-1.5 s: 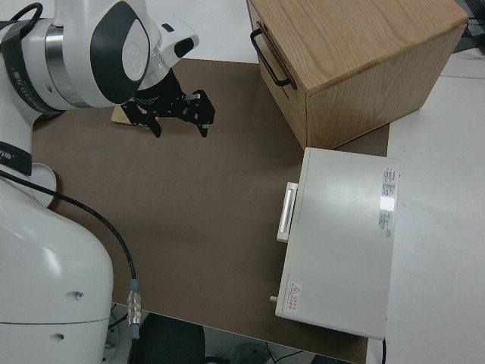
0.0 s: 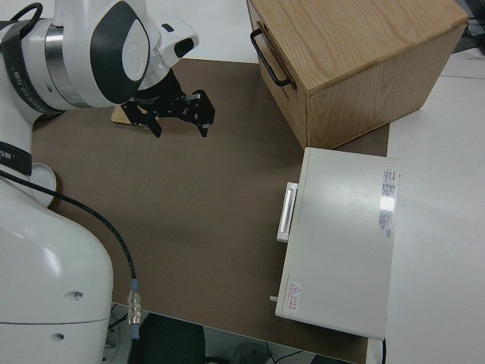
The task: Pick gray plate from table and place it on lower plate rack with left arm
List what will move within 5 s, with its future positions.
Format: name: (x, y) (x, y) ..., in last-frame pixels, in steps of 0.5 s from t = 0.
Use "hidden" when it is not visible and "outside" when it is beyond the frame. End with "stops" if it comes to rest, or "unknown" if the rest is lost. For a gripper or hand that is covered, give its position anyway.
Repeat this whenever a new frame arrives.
gray plate: (31, 187) (31, 187) (31, 187) (31, 187) (31, 187) (31, 187) (31, 187) (32, 185) (20, 171) (8, 159) hidden

